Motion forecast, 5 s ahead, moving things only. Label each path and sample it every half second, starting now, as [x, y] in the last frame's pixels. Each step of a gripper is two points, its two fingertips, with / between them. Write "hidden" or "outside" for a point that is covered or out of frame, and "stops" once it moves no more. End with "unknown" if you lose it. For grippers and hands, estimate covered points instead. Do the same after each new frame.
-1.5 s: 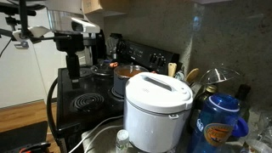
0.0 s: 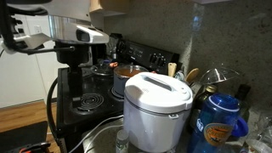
small spice shaker with white cap: [122, 144] [122, 144] [122, 144] [122, 144] [122, 144] [122, 144] [122, 144] [123, 144] [119, 138] [119, 131] [126, 133]
gripper: [78, 106]/[77, 91] [91, 124]/[84, 108] [105, 142]/[96, 124] [119, 148]/[108, 130] [127, 145]/[115, 129] [129, 148]/[117, 131] [130, 146]/[120, 133] [129, 143]/[122, 135] [124, 139]/[118, 130] [123, 125]/[117, 117] [130, 125]/[125, 115]

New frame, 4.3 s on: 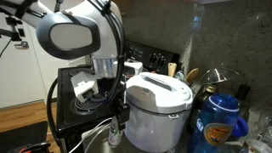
small spice shaker with white cap: [116, 131] [124, 132] [132, 137] [132, 150] hidden hidden hidden hidden hidden hidden hidden
gripper: [122, 129]/[116, 121] [127, 122]/[121, 114] [138, 133]/[132, 121] [138, 150]/[134, 134] outside/[139, 139] outside/[147, 142] outside/[145, 151] outside outside/[142, 149] outside/[143, 141] [133, 133]/[128, 114]

